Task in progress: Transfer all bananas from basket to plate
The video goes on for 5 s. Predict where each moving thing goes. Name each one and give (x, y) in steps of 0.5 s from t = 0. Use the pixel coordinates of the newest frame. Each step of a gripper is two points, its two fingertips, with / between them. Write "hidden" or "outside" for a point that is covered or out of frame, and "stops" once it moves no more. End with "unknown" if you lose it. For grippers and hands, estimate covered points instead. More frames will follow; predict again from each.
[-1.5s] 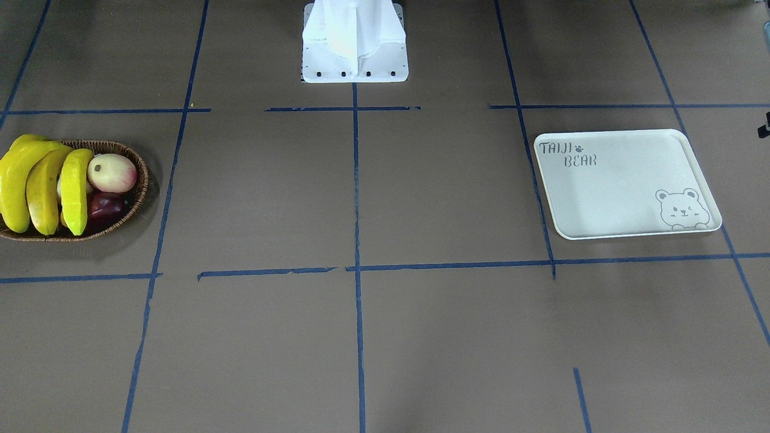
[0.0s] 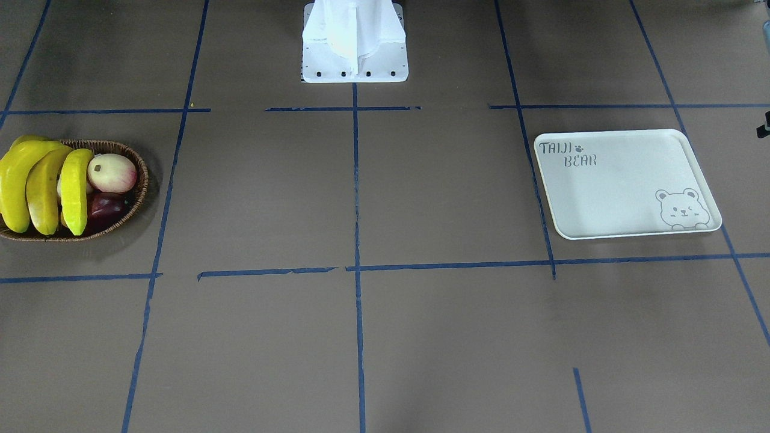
large yellow banana: (20, 183) (20, 183) (20, 183) (20, 183) (20, 183) (20, 183) (18, 185) (13, 188) (28, 193) (44, 198) (70, 202)
robot's left gripper: outside/(758, 135) outside/(757, 135) outside/(755, 135) outside/(755, 135) outside/(755, 135) outside/(753, 136) outside/(751, 136) outside/(751, 136) outside/(749, 136) outside/(742, 158) outside/(730, 177)
robot's right gripper: outside outside (2, 158)/outside (32, 161)/outside (41, 166)/(3, 156) (49, 168)/(18, 161) (44, 168)/(23, 163) (32, 168)/(13, 164) (9, 160)/outside (22, 165)/(2, 166) (82, 175)/(66, 178)

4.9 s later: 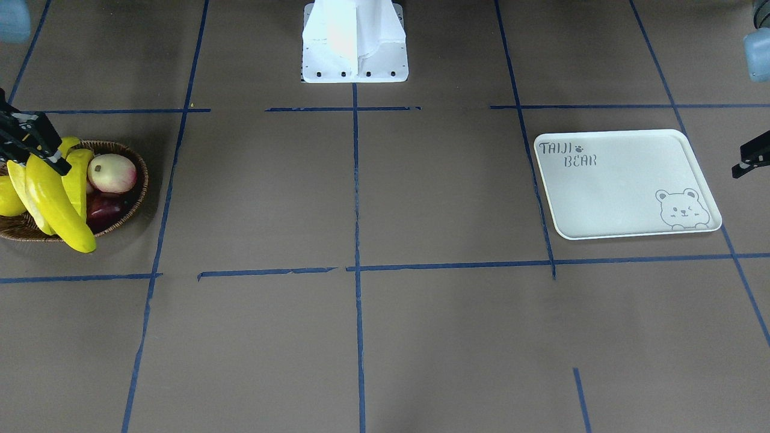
large yellow banana: (57, 202) (140, 200) (224, 197) (280, 191) (306, 179) (330, 169) (355, 158) (373, 150) stops
robot's left gripper: outside/(735, 175) (757, 192)/(710, 176) (666, 176)/(625, 162) (576, 156)/(542, 154) (495, 139)/(463, 145) (444, 141)/(412, 152) (421, 149)/(389, 162) (407, 155)/(375, 172) (397, 155)/(365, 171) (389, 159)/(362, 172) (380, 165)/(368, 171)
robot's right gripper: (67, 173)/(50, 176) (186, 182)/(171, 185) (261, 173)/(247, 178) (288, 160)/(276, 167) (311, 149)/(299, 157) (348, 138)/(335, 147) (374, 126)/(360, 136) (381, 119)/(368, 129) stops

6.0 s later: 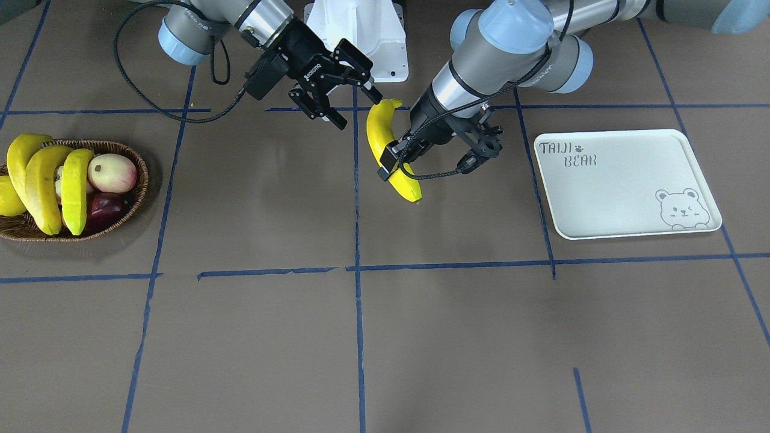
large yellow banana: (390, 152) (481, 166) (561, 178) (614, 184) (667, 190) (679, 191) stops
robot's left gripper: (395, 171)/(384, 178) (475, 193)/(465, 200) (581, 192)/(571, 198) (662, 200)/(652, 207) (687, 202)/(676, 208) (711, 182)/(689, 190) (705, 179)/(684, 184) stops
robot's right gripper: (380, 102)/(347, 126) (305, 149)/(268, 160) (187, 181)/(144, 189) (94, 179)/(47, 191) (83, 177)/(37, 189) (64, 173)/(17, 183) (27, 153)/outside (20, 141)/outside (32, 147)/outside (36, 153)/(3, 160) (35, 157)/(17, 161)

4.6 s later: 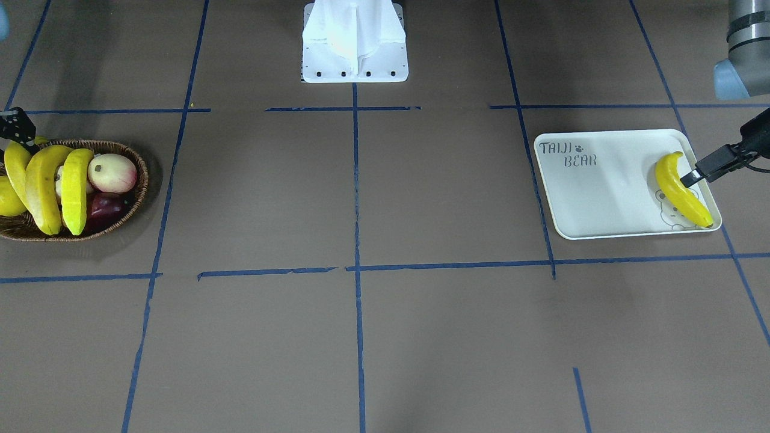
long yellow banana: (19, 176) (14, 178) (23, 186) (41, 198) (60, 211) (132, 210) (256, 198) (306, 186) (340, 173) (373, 161) (373, 160)
curved darker yellow banana: (42, 189) (39, 190) (35, 190) (30, 189) (26, 188) stops
pale pink apple: (71, 184) (68, 184) hidden hidden hidden hidden (55, 186) stops
robot's left gripper: (704, 180)/(682, 185) (704, 180)/(682, 185) (703, 180)/(681, 184) (702, 180)/(680, 183) (680, 186)/(656, 179) (592, 197)/(570, 194) (497, 188)/(478, 196) (440, 184)/(422, 201) (406, 172)/(386, 191) (388, 165)/(367, 182) (377, 170)/(361, 182)
robot's right gripper: (37, 154)/(8, 161) (34, 157)/(17, 161) outside outside (30, 183)/(11, 191) (131, 181)/(115, 189) (264, 169)/(248, 177) (353, 142)/(338, 151) (377, 132)/(361, 141) stops

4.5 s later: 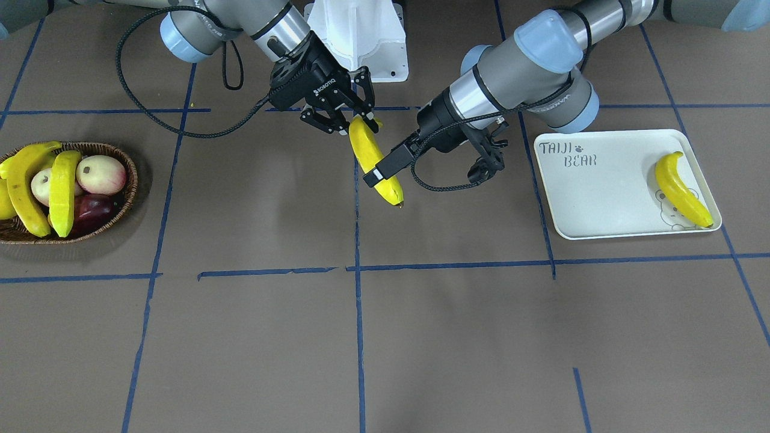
long yellow banana: (373, 161) (373, 160) (373, 158) (420, 165) (483, 176) (545, 186) (596, 190) (641, 191) (654, 192) stops
robot's left gripper: (388, 165)/(367, 182) (378, 170)/(361, 182) (372, 175)/(364, 181) (375, 178)/(368, 183) (430, 203)/(425, 210) (526, 209)/(521, 215) (622, 201)/(617, 207) (652, 202)/(645, 208) (691, 197)/(673, 206) (703, 185)/(678, 194) (687, 182)/(661, 188)
robot's right gripper: (378, 130)/(363, 140) (379, 130)/(363, 139) (380, 128)/(361, 140) (387, 112)/(347, 138) (332, 136)/(293, 156) (243, 181)/(197, 190) (157, 189)/(106, 200) (123, 187)/(72, 200) (121, 188)/(70, 200) (100, 184)/(48, 197) (68, 180)/(17, 190)

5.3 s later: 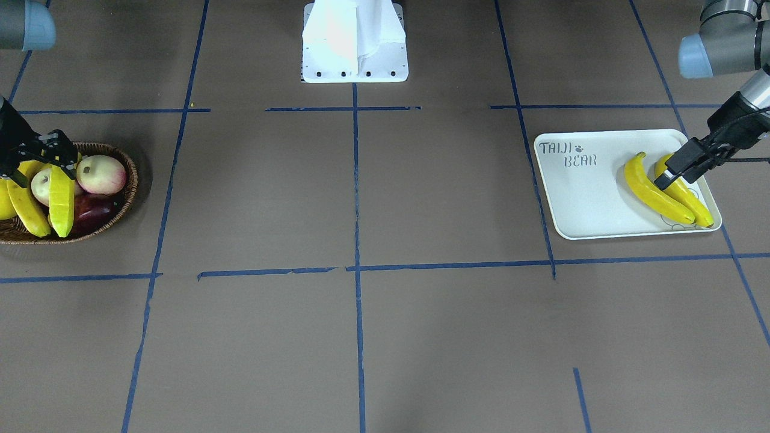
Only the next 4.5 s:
bright yellow angular banana: (63, 192) (63, 192) (61, 192) (58, 192) (62, 185) (72, 175) (123, 171) (177, 168) (231, 165) (281, 152)
robot's left gripper: (685, 182)/(658, 187) (680, 182)/(653, 187) (674, 182)/(647, 187) (668, 181)/(642, 187) (666, 181)/(640, 187) (656, 182)/(631, 188) (599, 186)/(575, 193) (522, 181)/(497, 188) (451, 171)/(423, 174) (388, 147)/(355, 142)
robot's right gripper: (73, 177)/(28, 186) (83, 171)/(41, 178) (77, 167)/(42, 172) (67, 167)/(49, 170) (71, 165)/(52, 168) (81, 148)/(62, 152) (117, 143)/(99, 149) (183, 144)/(167, 152) (240, 136)/(226, 146) (291, 121)/(278, 131)

